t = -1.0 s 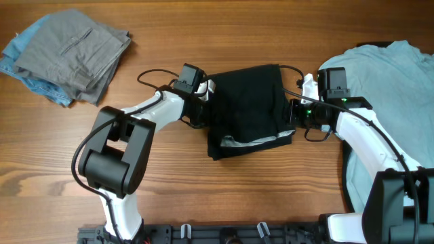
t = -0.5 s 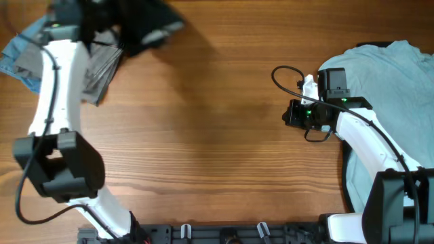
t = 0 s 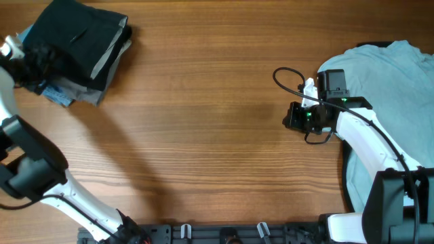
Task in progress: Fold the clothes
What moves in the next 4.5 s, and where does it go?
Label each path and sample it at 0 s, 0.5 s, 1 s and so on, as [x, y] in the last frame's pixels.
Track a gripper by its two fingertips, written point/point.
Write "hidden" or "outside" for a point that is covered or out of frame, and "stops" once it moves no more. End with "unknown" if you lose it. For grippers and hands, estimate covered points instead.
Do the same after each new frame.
robot's left gripper: [52, 75]/[64, 49] [102, 57]/[143, 61] [99, 89]/[145, 92] [98, 89]/[145, 92] [98, 89]/[144, 92] [98, 89]/[144, 92] [93, 76]/[141, 80] [85, 89]/[131, 90] [100, 124]/[137, 122] [113, 130]/[146, 127]
robot's right gripper: [284, 122]/[284, 122] [304, 101]/[321, 98] [303, 131]/[339, 123] [314, 114]/[357, 102] [294, 131]/[331, 119] [290, 133]/[325, 121] stops

